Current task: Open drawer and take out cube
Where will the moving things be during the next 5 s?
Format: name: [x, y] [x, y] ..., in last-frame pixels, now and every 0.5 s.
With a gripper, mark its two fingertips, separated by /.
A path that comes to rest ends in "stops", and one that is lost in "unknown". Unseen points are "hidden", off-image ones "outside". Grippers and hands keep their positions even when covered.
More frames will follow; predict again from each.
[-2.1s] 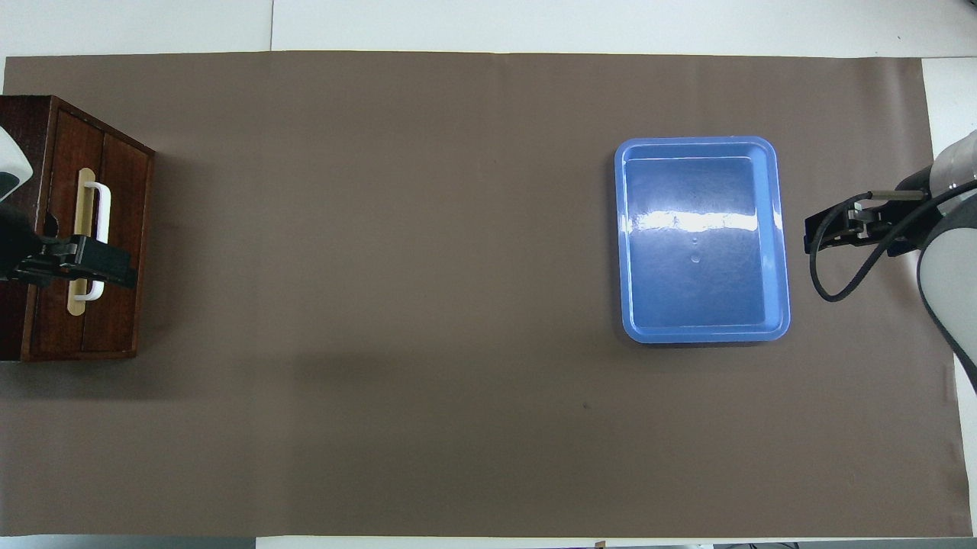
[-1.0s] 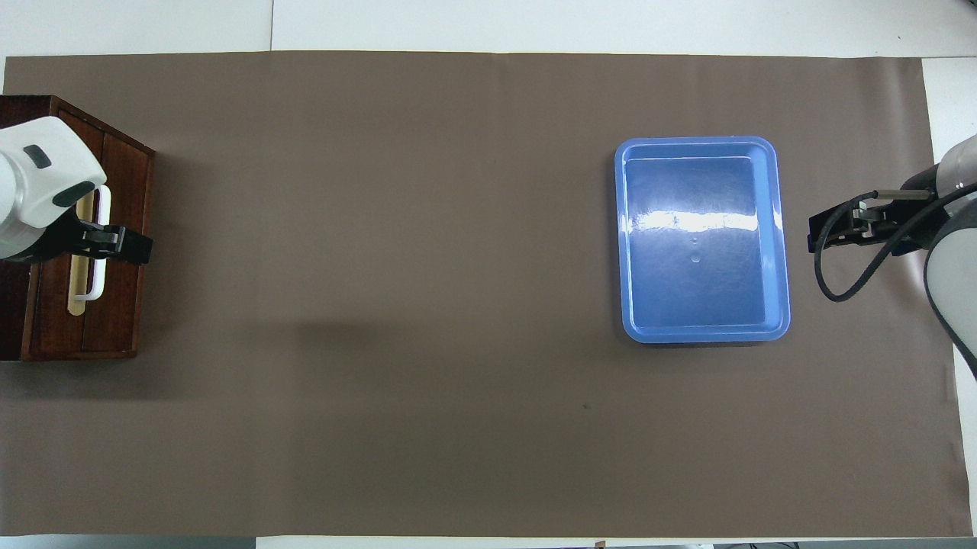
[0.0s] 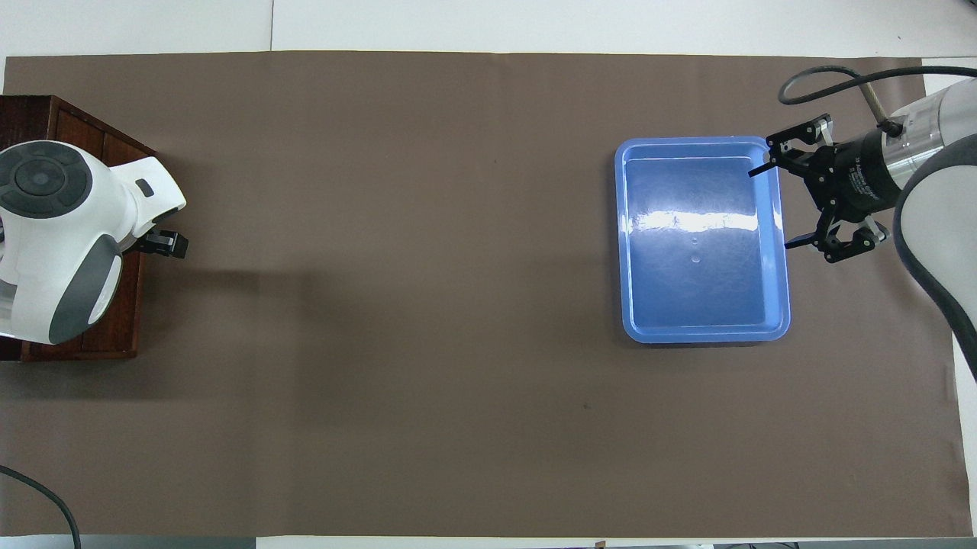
wooden drawer with white handle: [85, 238] [86, 238] [91, 236] [104, 236] [111, 236] [122, 236] stops
robot's left gripper: [166, 246]/[96, 232] [171, 244]/[102, 234] [218, 230]/[151, 228] [264, 228]/[200, 231] [274, 230]/[211, 234] [294, 227]/[232, 233] [303, 230]/[242, 235] [288, 224]/[225, 232] [245, 207]/[174, 226] [114, 182]/[63, 239] [109, 200]/[95, 265]
robot's right gripper: [789, 239]/[755, 174] [743, 229]/[719, 163] [678, 215]/[658, 151] [604, 209]/[587, 150] [576, 206]/[563, 147] [553, 217]/[540, 159] stops

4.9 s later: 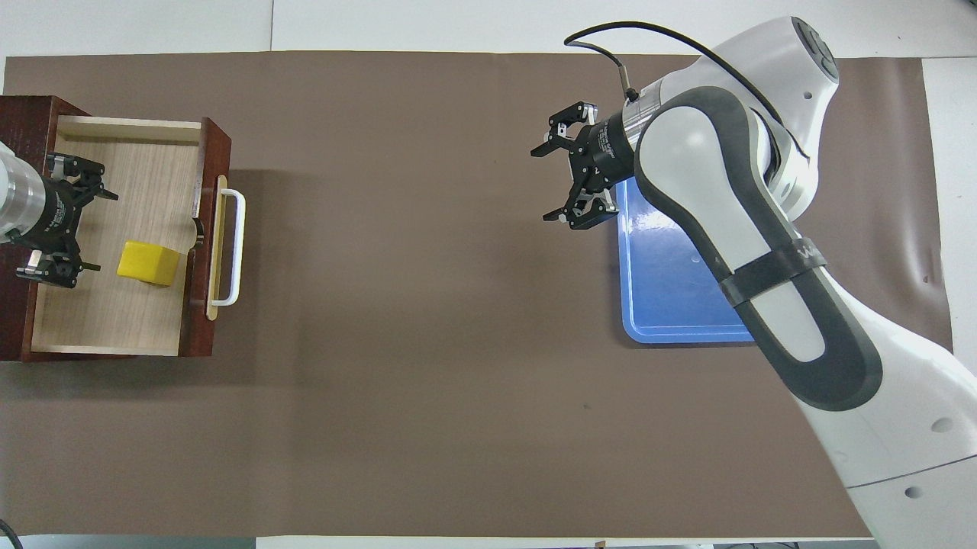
yellow cube: [148, 262] [148, 262] [148, 262] [134, 239] [162, 221] [260, 214] [352, 223] [389, 230] [393, 230] stops
robot's left gripper: [108, 196]/[92, 261] [129, 220]/[120, 282] [141, 232]/[134, 284] [122, 215]/[120, 253] [196, 191]/[199, 231] [295, 207]/[305, 246] [346, 213]/[359, 249] [370, 214]/[384, 250] stops
robot's right gripper: [548, 214]/[536, 156] [548, 214]/[536, 156] [548, 214]/[536, 156] [548, 214]/[537, 156] [548, 214]/[537, 156] [548, 214]/[537, 156] [541, 217]/[528, 159] [499, 239]/[483, 181] [467, 244]/[451, 185] [434, 252]/[421, 195] [419, 255]/[406, 197]

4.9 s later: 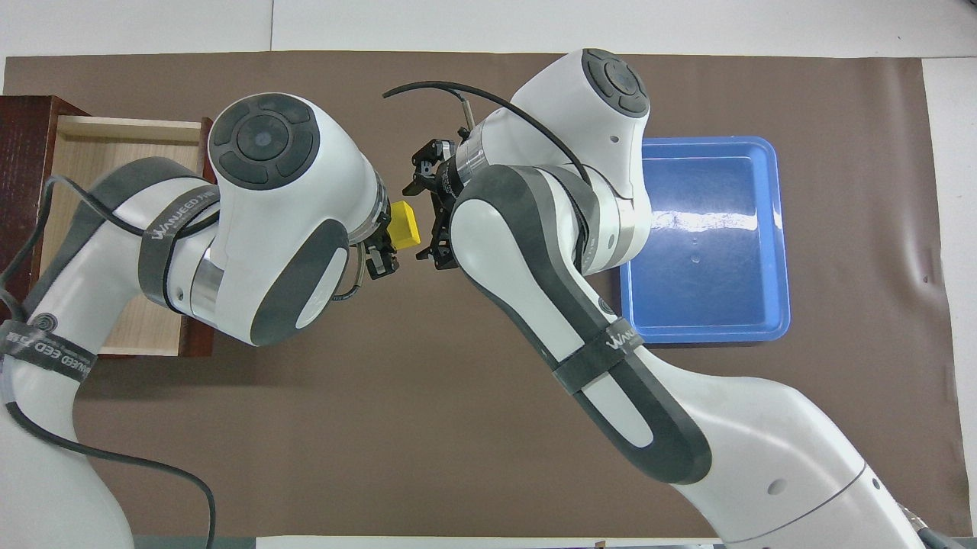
wooden drawer with white handle: [130, 238] [130, 238] [130, 238] [130, 238] [130, 238] [130, 238] [129, 238] [119, 233] [89, 237] stops
yellow cube: [397, 226] [399, 225] [400, 224] [403, 221] [451, 202] [643, 152] [707, 204] [704, 227] [704, 238] stops
robot's left gripper: [376, 211]/[389, 246] [377, 210]/[390, 246] [380, 212]/[393, 248] [367, 200]/[385, 255] [302, 200]/[309, 260] [238, 203]/[233, 263] [216, 203]/[209, 263] [190, 198]/[182, 259] [88, 199]/[78, 260] [78, 204]/[66, 265] [97, 188]/[74, 252]
robot's right gripper: [420, 254]/[407, 196] [412, 257]/[399, 202] [411, 244]/[402, 208] [417, 239]/[409, 203] [483, 191]/[477, 154] [658, 164]/[655, 130] [711, 222]/[706, 190] [707, 247]/[703, 216] [708, 255]/[704, 225] stops

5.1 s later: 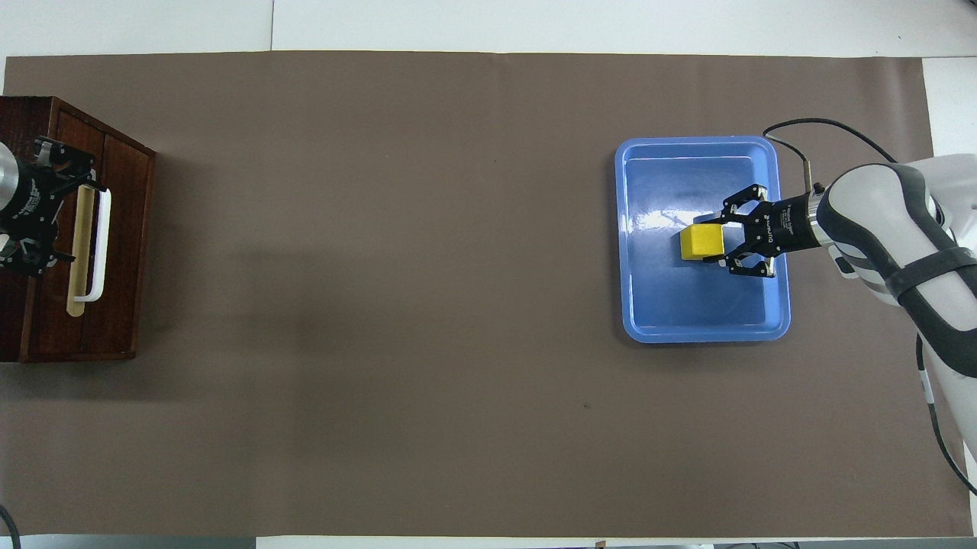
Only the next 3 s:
robot's left gripper: [96, 187]/[69, 251] [120, 242]/[48, 284] [157, 266]/[80, 289] [150, 254]/[72, 262] [149, 254]/[71, 260] [144, 242]/[65, 246] [143, 239]/[63, 243]
robot's right gripper: [705, 258]/[702, 226] [712, 261]/[706, 209] [774, 255]/[748, 197] [890, 265]/[824, 235] [932, 268]/[853, 266] [923, 264]/[844, 265] [919, 259]/[839, 261]

